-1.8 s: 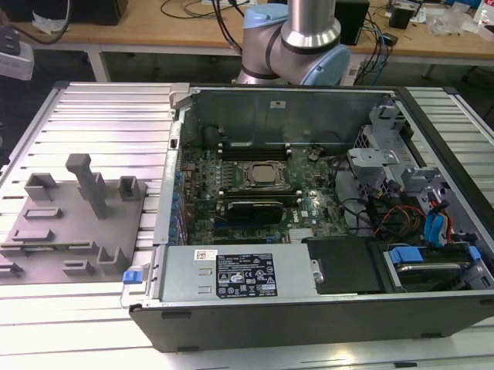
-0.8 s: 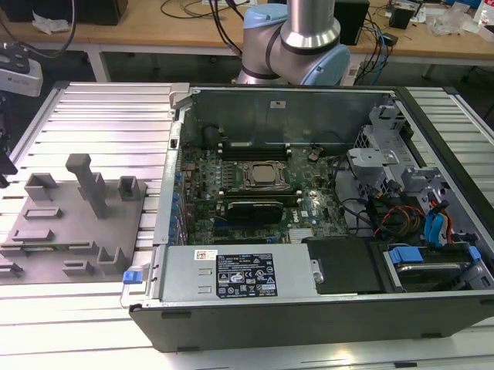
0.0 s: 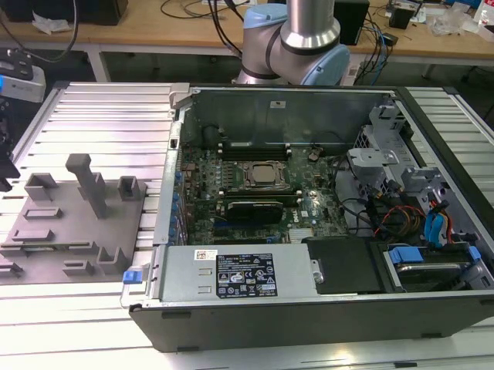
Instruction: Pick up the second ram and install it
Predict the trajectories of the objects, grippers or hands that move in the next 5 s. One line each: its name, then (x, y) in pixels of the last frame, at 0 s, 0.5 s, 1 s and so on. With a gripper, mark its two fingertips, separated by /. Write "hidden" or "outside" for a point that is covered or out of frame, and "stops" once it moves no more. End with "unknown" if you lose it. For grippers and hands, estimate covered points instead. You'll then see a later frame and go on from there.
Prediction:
gripper: (5, 188)/outside (7, 191)/outside (9, 193)/(2, 205) (9, 197)/(2, 208) (4, 207)/outside (4, 214)/outside (10, 217)/(3, 229) (14, 219)/(7, 231) (15, 220)/(8, 233) (17, 222)/(10, 234) (18, 224)/(12, 236)

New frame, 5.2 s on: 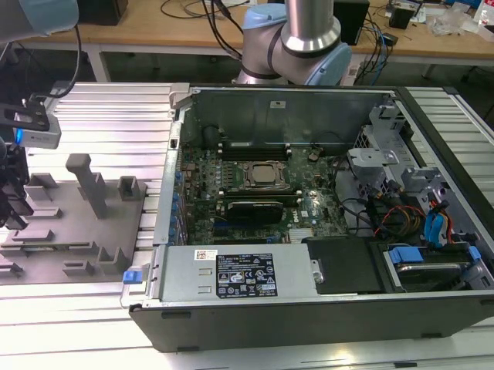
gripper: (19, 225)/(13, 237) (22, 228)/(15, 240) (23, 229)/(17, 241) (24, 230)/(18, 243) (26, 232)/(20, 245) (28, 234)/(22, 246) (29, 236)/(23, 248) (33, 242)/(27, 254) (41, 248)/(36, 260) (45, 252)/(40, 264) (44, 255)/(42, 260)

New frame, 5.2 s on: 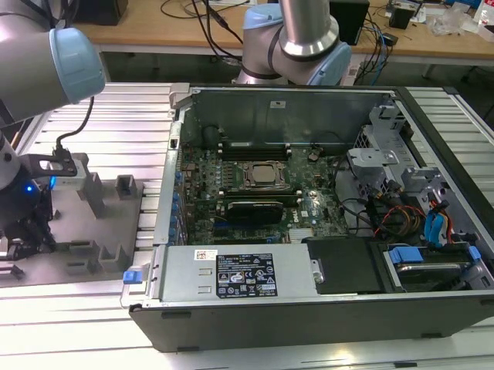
green RAM stick: (47, 247) (47, 247) (47, 247) (46, 246) (45, 244) (43, 242) (41, 239) (39, 235) (36, 232) (33, 228) (31, 224)
gripper: (43, 257)/(42, 259) (43, 257)/(42, 259) (43, 257)/(42, 259) (43, 256)/(42, 258) (41, 254)/(40, 256) (38, 252)/(37, 254) (35, 248)/(34, 250) (32, 245)/(31, 247) (30, 242)/(29, 245) (26, 239)/(25, 241) (23, 235)/(22, 237)

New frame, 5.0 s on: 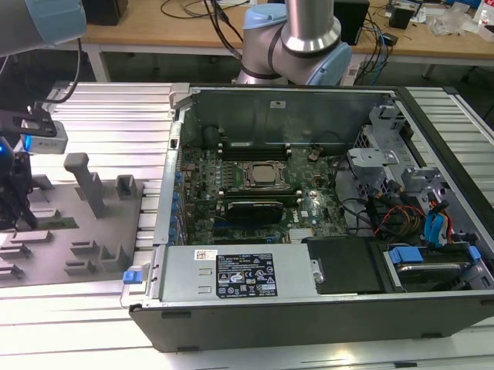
green RAM stick: (31, 224) (28, 221) (26, 218) (24, 215) (21, 211) (18, 205) (15, 199) (12, 195) (9, 191) (7, 187) (4, 183)
gripper: (23, 235)/(22, 237) (20, 232)/(19, 234) (17, 229)/(16, 231) (15, 226)/(14, 228) (13, 224)/(12, 226) (10, 219)/(8, 221) (5, 212)/(4, 215) (1, 208)/outside outside outside outside

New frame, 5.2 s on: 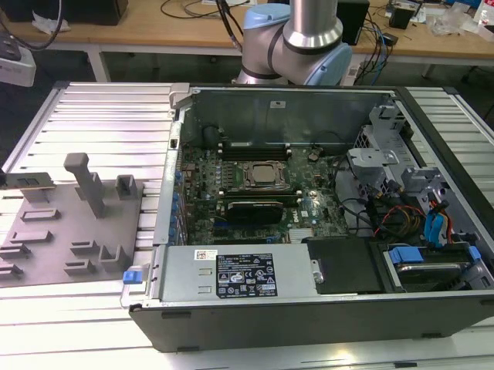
green RAM stick: (3, 182) (1, 178) (0, 175) (0, 169) (0, 162) (0, 153) (0, 145) (0, 136) (0, 131) (10, 131) (29, 131)
gripper: outside outside outside outside outside outside outside outside outside outside (18, 143)/(17, 145)

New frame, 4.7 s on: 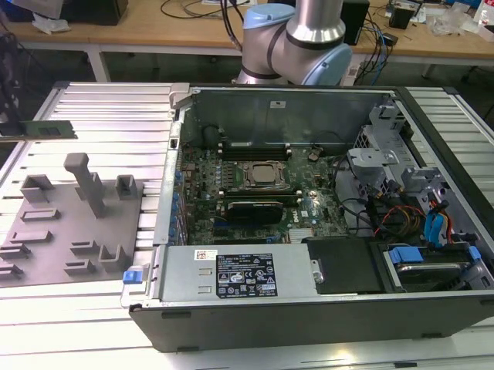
green RAM stick: (15, 131) (42, 131) (70, 131) (82, 131) (97, 131) (113, 131) (129, 131) (147, 131) (167, 131) (186, 131) (205, 131)
gripper: (5, 143)/(4, 145) (23, 143)/(21, 145) (64, 142)/(63, 145) (80, 142)/(79, 144) (94, 142)/(93, 144) (106, 142)/(106, 144) (122, 142)/(122, 144) (141, 142)/(141, 144) (158, 142)/(158, 144) (177, 141)/(177, 143) (199, 141)/(198, 143)

